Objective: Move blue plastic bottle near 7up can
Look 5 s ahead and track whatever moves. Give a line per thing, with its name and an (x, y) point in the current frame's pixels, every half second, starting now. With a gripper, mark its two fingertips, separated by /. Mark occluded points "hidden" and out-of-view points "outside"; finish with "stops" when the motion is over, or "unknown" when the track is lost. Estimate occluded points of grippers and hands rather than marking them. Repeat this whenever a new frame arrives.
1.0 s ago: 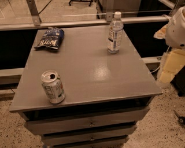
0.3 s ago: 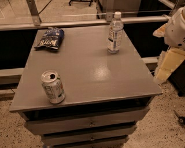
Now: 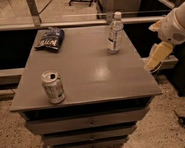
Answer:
clear plastic tea bottle: (115, 34) (115, 34) (115, 34) (115, 34) (115, 34) (116, 31) (116, 28) (114, 28) (107, 36) (95, 48) (85, 57)
robot gripper: (147, 69)/(150, 28) (135, 56)/(143, 24) (125, 51)/(136, 25) (117, 46)/(126, 26) (108, 41)/(116, 27) (109, 36)/(116, 25) (110, 32)/(115, 23) (108, 32)/(112, 24) (101, 40)/(105, 31) (90, 52)/(94, 42) (81, 61)/(83, 50)

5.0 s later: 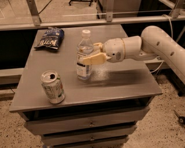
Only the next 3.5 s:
clear plastic tea bottle: (85, 57) (79, 58) (75, 60) (74, 64) (73, 70) (69, 72) (68, 69) (70, 70)
robot gripper: (81, 61)/(83, 50) (75, 63)/(78, 51) (72, 66)/(74, 53) (73, 71)/(73, 55) (74, 78)/(70, 57) (86, 86)/(68, 52) (87, 85)/(69, 50) (101, 71)/(86, 37)

